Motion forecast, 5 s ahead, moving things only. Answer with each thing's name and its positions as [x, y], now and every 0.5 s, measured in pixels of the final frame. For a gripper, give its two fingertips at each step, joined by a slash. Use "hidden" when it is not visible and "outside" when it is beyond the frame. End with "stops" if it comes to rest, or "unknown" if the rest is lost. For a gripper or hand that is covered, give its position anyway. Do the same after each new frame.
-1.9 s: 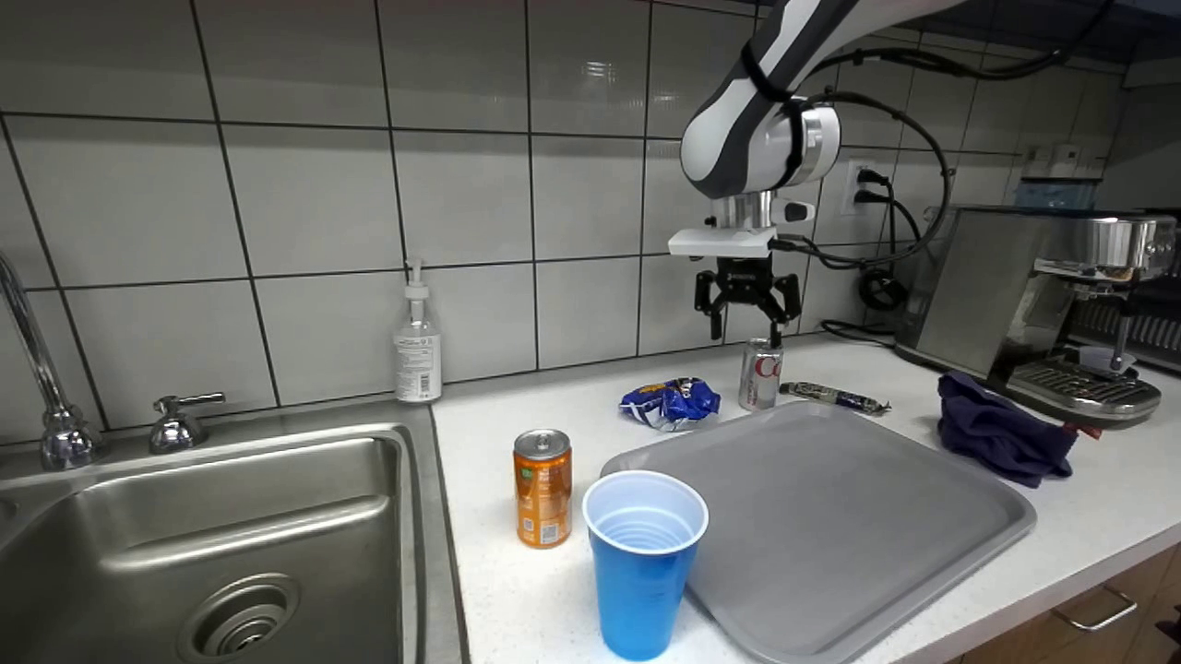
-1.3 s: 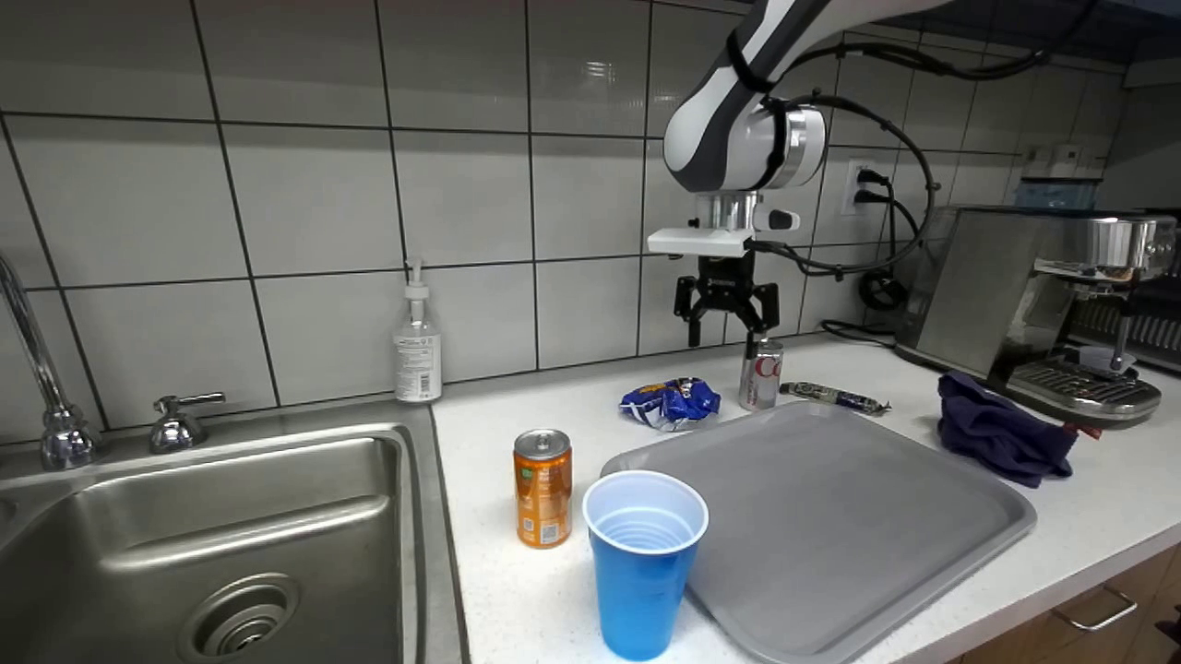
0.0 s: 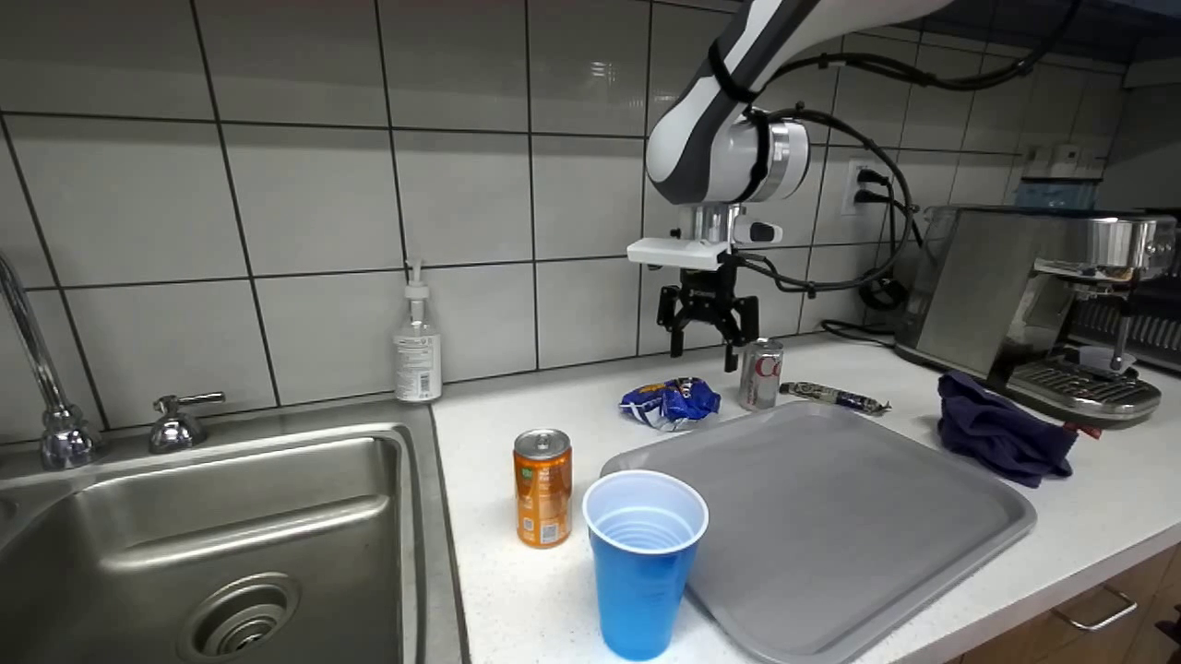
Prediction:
blue snack bag: [670, 402] [670, 402] [670, 402] [670, 402] [670, 402] [671, 404] [672, 406] [676, 397] [680, 387] [685, 381] [698, 391]
gripper: [731, 371]/[678, 359] [718, 388]/[669, 374] [715, 393]/[668, 378] [710, 392]/[666, 376] [704, 396]/[663, 379] [690, 397]/[672, 389] [679, 392]/[678, 392] [680, 386]/[679, 385] [681, 368]/[681, 367] [687, 363]/[687, 363] [698, 371]/[697, 371]

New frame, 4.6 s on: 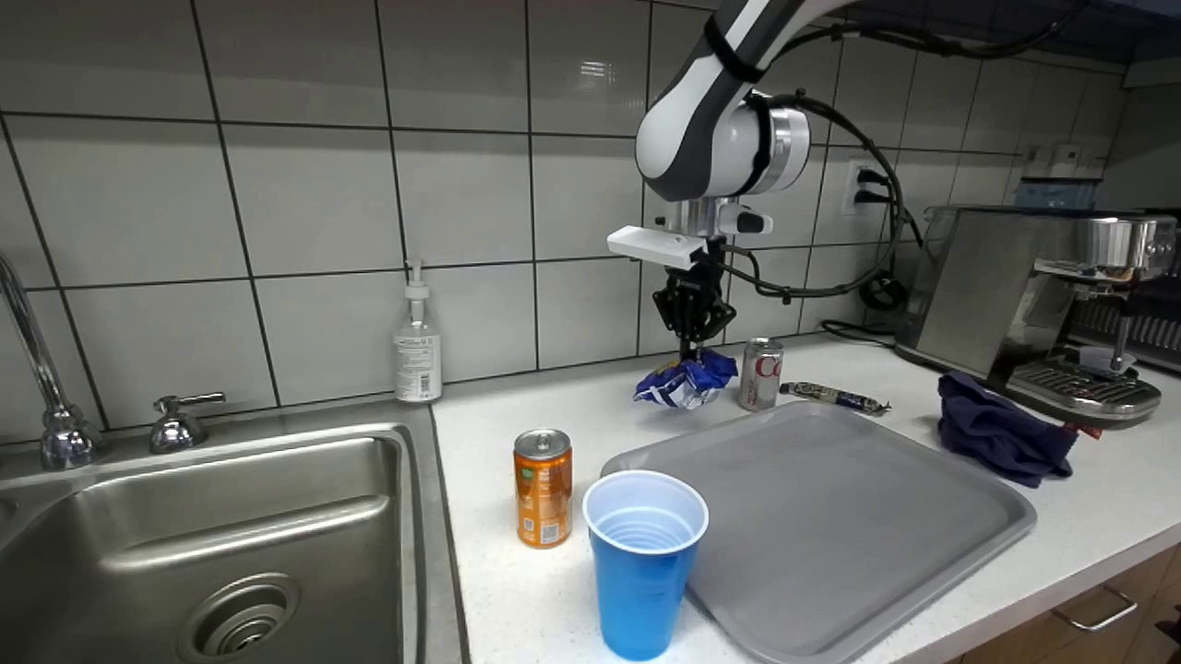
blue snack bag: [687, 382] [700, 395] [703, 421] [703, 440] [704, 458] [707, 472] stops
gripper: [689, 364]/[688, 364] [701, 375]/[700, 375] [702, 397]/[701, 397] [699, 418]/[698, 418] [706, 427]/[688, 422] [727, 423]/[671, 409] [751, 398]/[677, 385] [776, 387]/[698, 382] [778, 388]/[700, 385] [771, 384]/[694, 379] [774, 374]/[697, 371]

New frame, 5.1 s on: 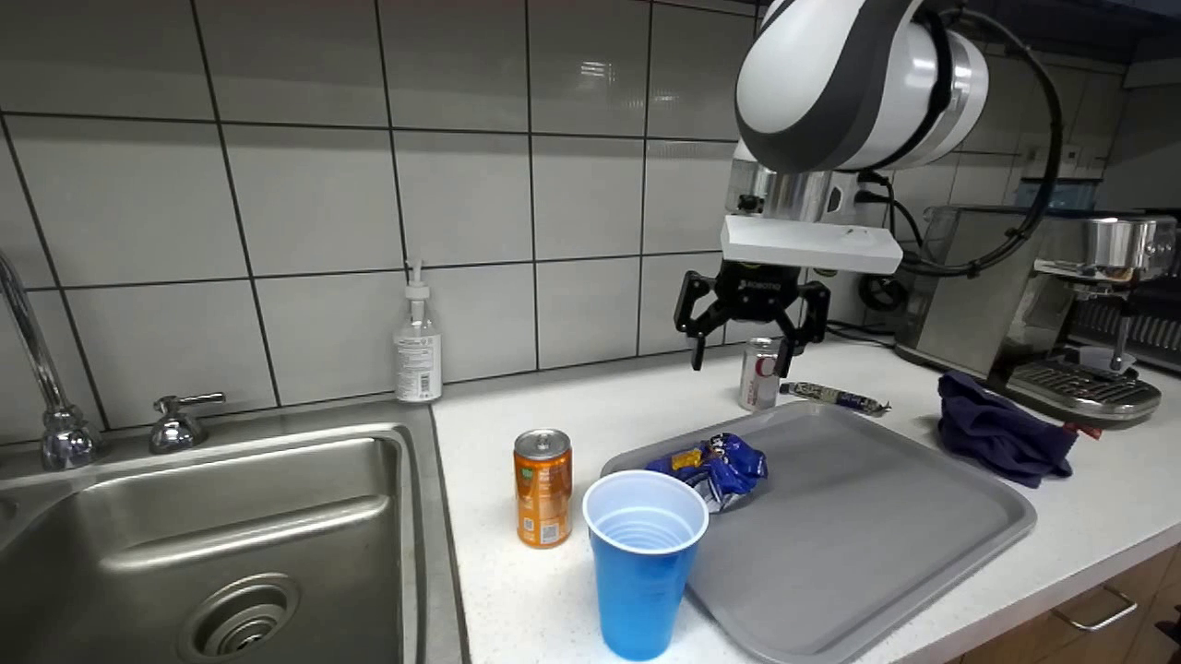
gripper: [776, 372]/[699, 368] [775, 367]/[696, 360] [773, 372]/[689, 367] [762, 388]/[675, 387] [752, 407]/[662, 413] [748, 426]/[657, 437] [755, 448]/[663, 468] [758, 468]/[665, 493] [750, 483]/[655, 509] [748, 493]/[650, 519] [745, 499]/[646, 524]

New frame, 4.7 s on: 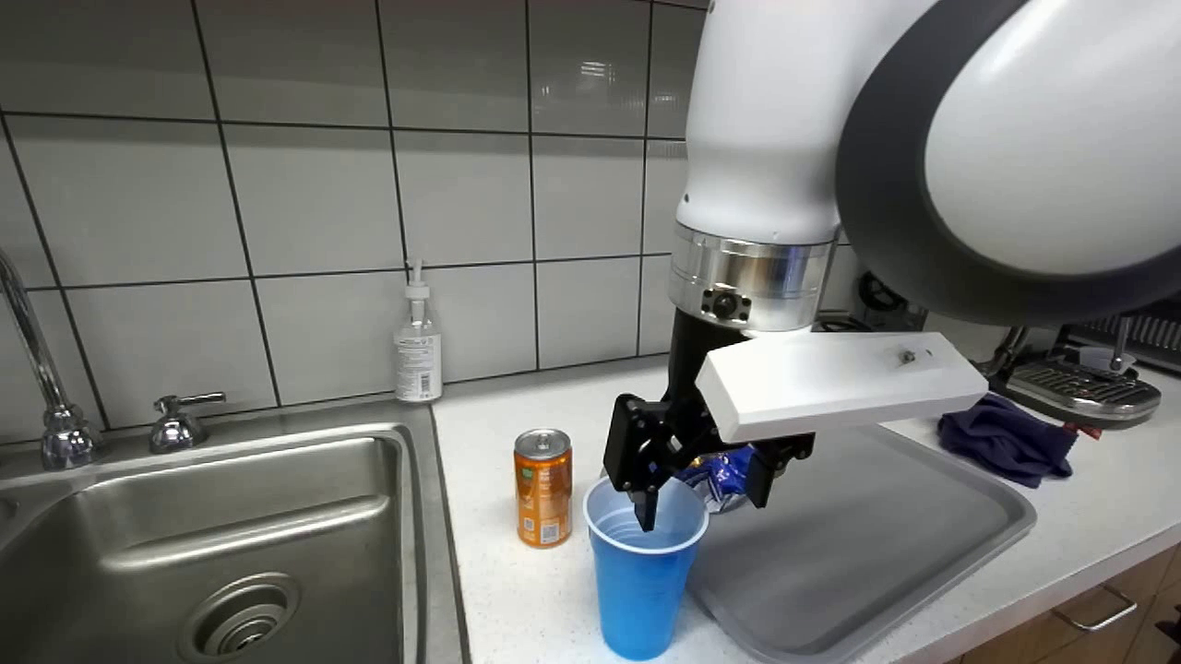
blue plastic cup: [642, 559] [642, 559] [642, 559] [642, 559] [639, 560] [631, 559] [613, 568] [602, 564] [605, 529] [640, 505] [681, 496]
gripper: [746, 496]/[648, 521] [745, 500]/[646, 524] [747, 504]/[648, 529] [740, 506]/[647, 531] [701, 521]/[664, 531] [675, 522]/[671, 524] [657, 529]/[653, 530] [644, 531]/[640, 532] [648, 492]/[645, 493] [677, 465]/[673, 466] [715, 455]/[712, 456]

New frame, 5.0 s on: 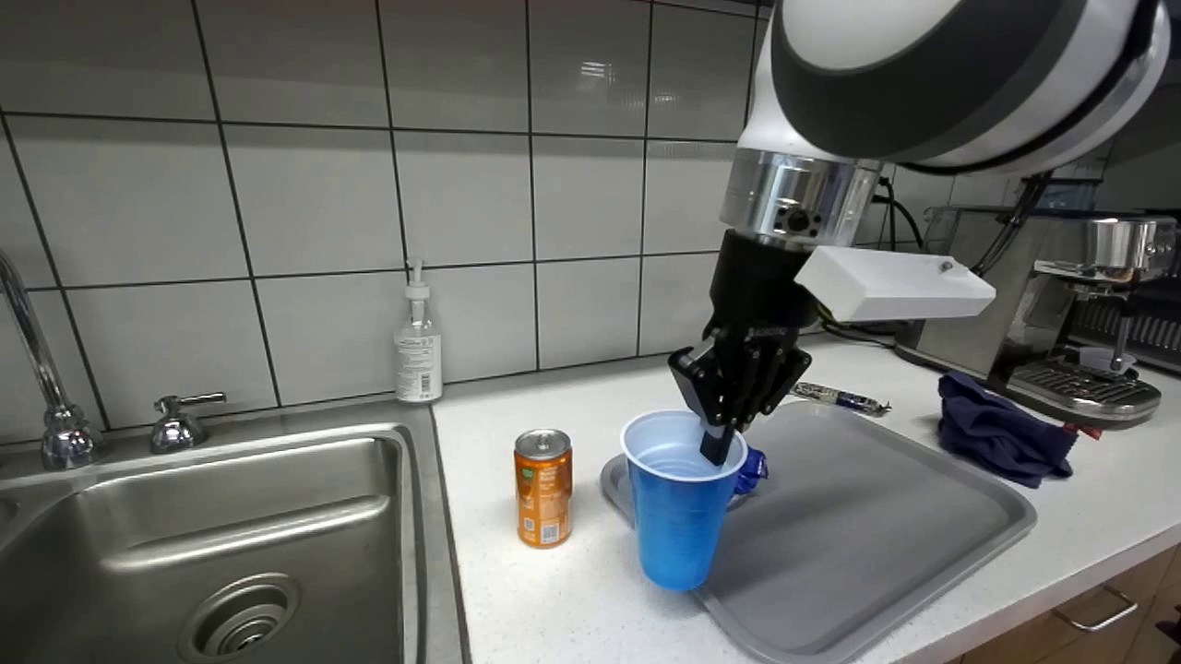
blue plastic cup: [681, 496] [735, 474] [760, 484] [783, 497] [790, 512] [796, 518] stops
gripper: [715, 455]/[712, 456] [764, 437]/[761, 438] [797, 444]/[795, 445] [808, 459]/[806, 460] [813, 475]/[811, 476] [822, 477]/[807, 485] [835, 461]/[795, 483] [834, 436]/[791, 459] [823, 395]/[778, 411] [836, 364]/[788, 373] [875, 360]/[824, 365]

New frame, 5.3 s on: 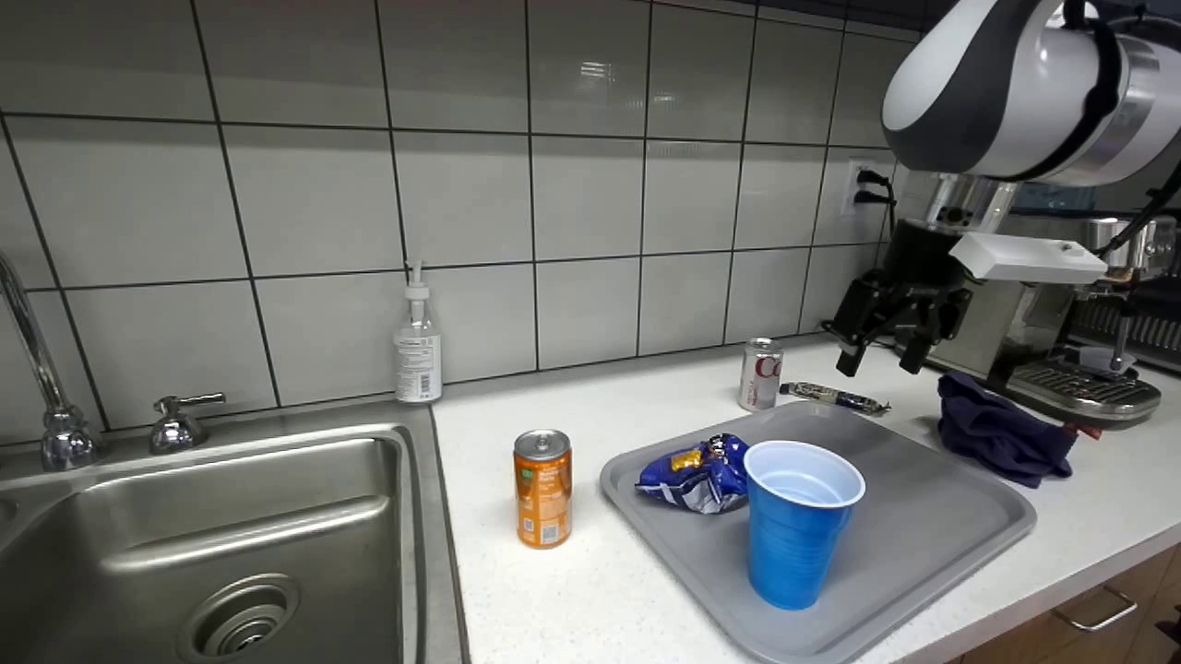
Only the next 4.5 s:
gripper: [904, 369]/[849, 374] [933, 374]/[875, 383] [932, 375]/[874, 383] [937, 380]/[880, 391] [972, 382]/[915, 396] [988, 387]/[929, 401] [1009, 397]/[949, 414] [1023, 411]/[963, 430] [1022, 420]/[961, 439] [1020, 421]/[960, 441]

